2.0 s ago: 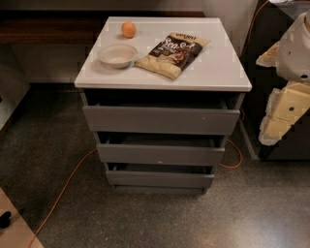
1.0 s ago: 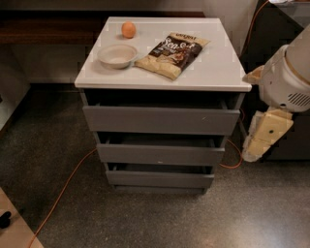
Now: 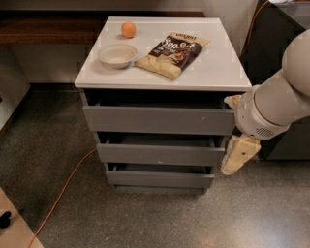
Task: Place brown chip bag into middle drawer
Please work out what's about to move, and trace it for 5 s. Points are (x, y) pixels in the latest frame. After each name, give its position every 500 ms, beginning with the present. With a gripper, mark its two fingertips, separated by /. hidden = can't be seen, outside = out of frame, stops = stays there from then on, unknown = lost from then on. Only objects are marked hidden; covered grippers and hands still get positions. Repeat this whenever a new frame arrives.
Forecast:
robot gripper: (226, 100)/(226, 172) (217, 115)/(213, 178) (206, 129)/(198, 183) (197, 138)/(189, 188) (189, 145)/(184, 193) (184, 146)/(178, 188) (183, 143)/(176, 184) (181, 142)/(174, 178) (178, 140)/(172, 172) (176, 141)/(171, 164) (174, 144)/(171, 158)

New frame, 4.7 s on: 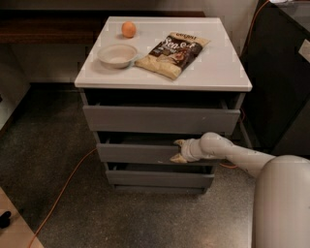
gray drawer: (160, 149) (160, 150) (160, 150) (160, 151) (160, 153) (160, 155) (160, 157) (159, 159) (159, 161) stops
robot gripper: (175, 142)/(171, 159) (174, 145)/(171, 158) (173, 146)/(172, 157) (173, 147)/(172, 158) (173, 150)/(171, 161) (172, 154)/(170, 164) (170, 158)/(169, 167) (169, 162)/(168, 171) (168, 166)/(167, 174) (166, 168)/(166, 175) (166, 162)/(164, 176)

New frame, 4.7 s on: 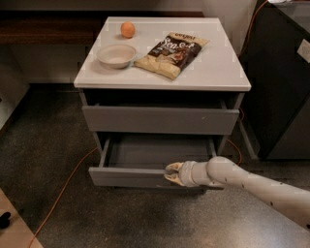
gray drawer: (159, 162) (159, 162) (159, 162) (159, 162) (159, 162) (159, 162) (159, 162) (159, 162) (159, 164) (159, 167) (159, 170)
robot gripper: (166, 169)/(165, 176) (167, 158)/(164, 176) (167, 148)/(162, 177) (166, 143)/(161, 171) (165, 151)/(164, 156) (165, 154)/(164, 158) (164, 158)/(164, 161) (165, 161)/(165, 163) (164, 164)/(164, 167) (163, 170)/(163, 172) (163, 175)/(163, 178)

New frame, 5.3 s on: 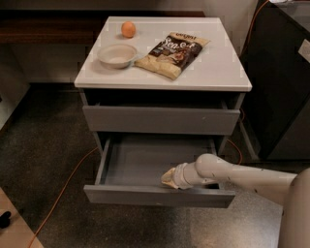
robot gripper: (162, 179)/(162, 182) (162, 182)/(162, 185) (161, 185)/(161, 188) (161, 183)/(161, 186) (161, 179)/(161, 182) (161, 172)/(159, 182) (161, 165)/(158, 182) (160, 155)/(156, 182) (159, 141)/(154, 180) (157, 126)/(152, 178) (153, 115)/(148, 174)

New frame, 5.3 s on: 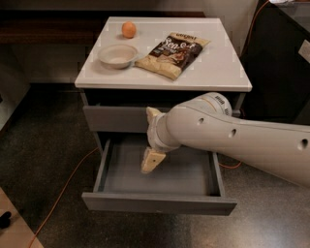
robot gripper: (148, 108)/(144, 171) (151, 98)/(143, 164) (153, 87)/(143, 157) (158, 76)/(144, 145) (169, 63)/(148, 123) (179, 50)/(153, 101) (183, 46)/(155, 89) (183, 46)/(156, 83) (181, 48)/(158, 78) (175, 52)/(155, 74) (168, 58)/(156, 72)

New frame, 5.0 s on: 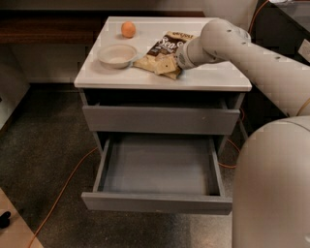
brown chip bag: (170, 54) (170, 51) (172, 46) (172, 48) (170, 56) (170, 77) (167, 98) (165, 110) (161, 126) (159, 133) (159, 133)
robot gripper: (168, 58)/(156, 72) (163, 61)/(157, 69) (161, 62)/(159, 66) (158, 66)/(156, 70) (155, 77)/(153, 81) (160, 96)/(158, 100) (164, 114)/(161, 119) (166, 129)/(163, 133) (164, 140)/(162, 145) (163, 146)/(161, 150) (163, 147)/(161, 151)

